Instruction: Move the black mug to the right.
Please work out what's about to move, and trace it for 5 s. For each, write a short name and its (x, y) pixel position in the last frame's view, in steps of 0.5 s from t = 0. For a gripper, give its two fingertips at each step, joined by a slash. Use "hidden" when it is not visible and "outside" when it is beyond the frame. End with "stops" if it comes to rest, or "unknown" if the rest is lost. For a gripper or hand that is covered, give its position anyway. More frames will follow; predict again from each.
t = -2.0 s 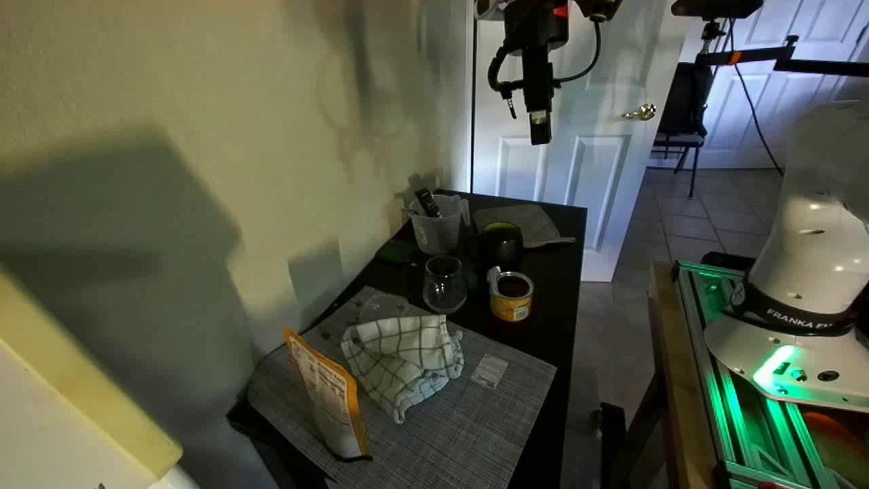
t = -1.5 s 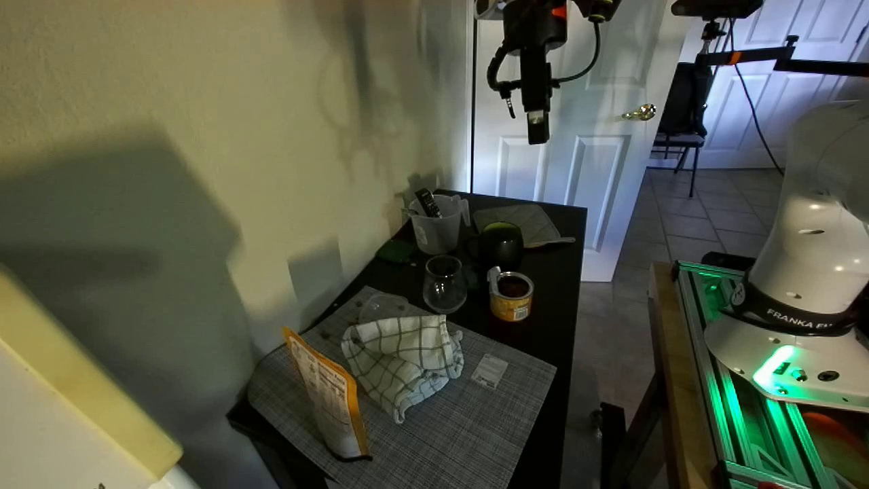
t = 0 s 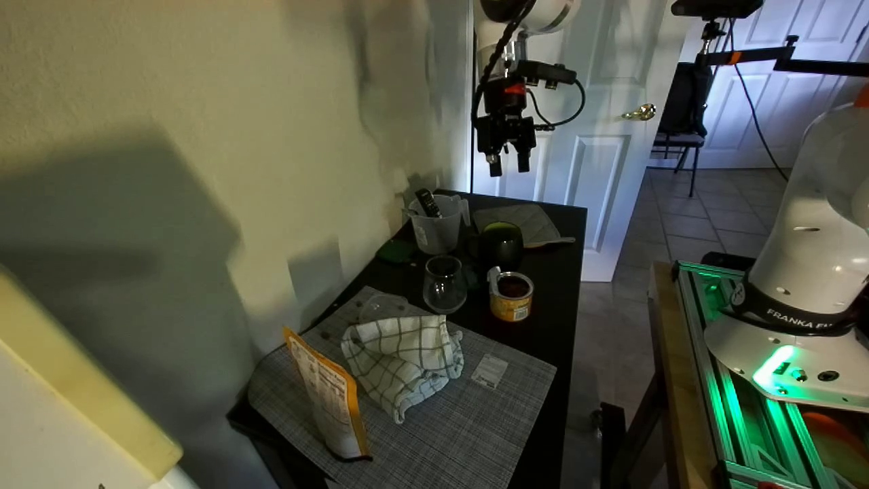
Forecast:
black mug: (498, 246) (498, 246) (498, 246) (498, 246) (498, 246) (498, 246) (496, 245) (494, 239) (496, 221) (498, 194) (511, 185)
gripper: (524, 172)/(499, 177) (522, 174)/(497, 180) (512, 191)/(484, 198) (520, 201)/(488, 211) (504, 213)/(473, 223) (498, 234)/(467, 247) (487, 250)/(473, 256) (482, 253)/(479, 255) (485, 227)/(482, 229) (495, 199)/(493, 200) (535, 188)/(535, 189)

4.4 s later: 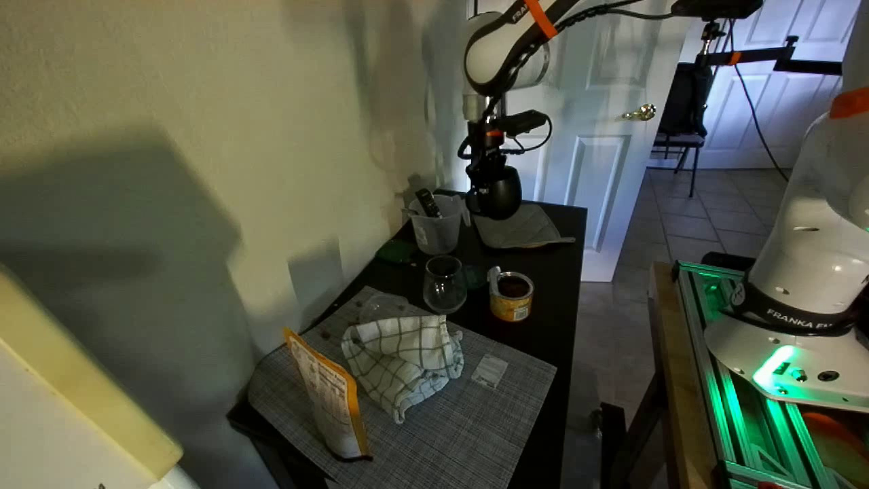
black mug: (496, 196) (508, 187) (521, 178) (528, 165) (511, 145) (492, 148) (481, 159) (455, 178) (444, 190) stops
gripper: (490, 201)/(488, 202) (528, 192)/(527, 193) (537, 182)/(538, 183) (540, 165)/(542, 165) (517, 143)/(518, 143) (503, 147)/(505, 147) (492, 161)/(493, 162) (466, 177)/(468, 178) (453, 194)/(455, 194) (454, 198)/(456, 198) (455, 201)/(457, 202)

